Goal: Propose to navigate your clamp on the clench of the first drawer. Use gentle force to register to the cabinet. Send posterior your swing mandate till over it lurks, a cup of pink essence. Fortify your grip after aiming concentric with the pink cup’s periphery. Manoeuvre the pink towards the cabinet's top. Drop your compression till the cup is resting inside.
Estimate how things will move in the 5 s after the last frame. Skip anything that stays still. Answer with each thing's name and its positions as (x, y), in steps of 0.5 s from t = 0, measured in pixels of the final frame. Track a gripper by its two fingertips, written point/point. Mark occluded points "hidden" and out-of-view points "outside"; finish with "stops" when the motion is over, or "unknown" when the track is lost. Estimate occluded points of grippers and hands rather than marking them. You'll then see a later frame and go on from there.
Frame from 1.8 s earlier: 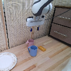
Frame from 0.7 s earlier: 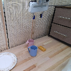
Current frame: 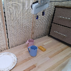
gripper: (42, 16)/(37, 18) (43, 14)/(39, 19) (44, 14)/(41, 19) (45, 14)/(42, 20) (46, 15)/(43, 21) (48, 14)/(46, 21) (49, 12)/(45, 19) (52, 12)/(48, 19) (55, 13)/(52, 20) (59, 15)/(56, 22) (65, 16)/(62, 22)

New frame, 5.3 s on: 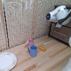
brown fabric top drawer: (64, 17) (64, 17) (64, 17) (63, 18) (61, 19) (59, 20) stops
gripper: (69, 16)/(65, 22) (69, 17)/(66, 23) (67, 17)/(66, 19) (64, 19)/(64, 19) (60, 20)/(60, 21) (57, 21)/(56, 22) (56, 22)/(55, 23) (53, 19)/(51, 25) (51, 19)/(49, 26) (53, 21)/(49, 27) (54, 23)/(49, 29)

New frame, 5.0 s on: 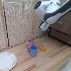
gripper: (54, 23)/(49, 29) (54, 26)/(49, 31) (50, 26)/(45, 31) (47, 27)/(42, 31) (43, 30)/(38, 33) (39, 32)/(34, 35) (36, 35)/(31, 37) (36, 38)/(31, 40) (37, 41)/(32, 43) (36, 42)/(31, 44) (35, 43)/(33, 44)

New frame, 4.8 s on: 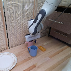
pink cup: (30, 43) (30, 43) (30, 40) (31, 35) (31, 26) (33, 17) (35, 8) (40, 2) hidden hidden hidden
gripper: (36, 43)/(32, 44) (34, 43)/(33, 43) (33, 41)/(33, 41) (34, 34)/(34, 35) (35, 26)/(35, 26) (36, 18)/(36, 18) (39, 9)/(39, 9) outside outside outside outside

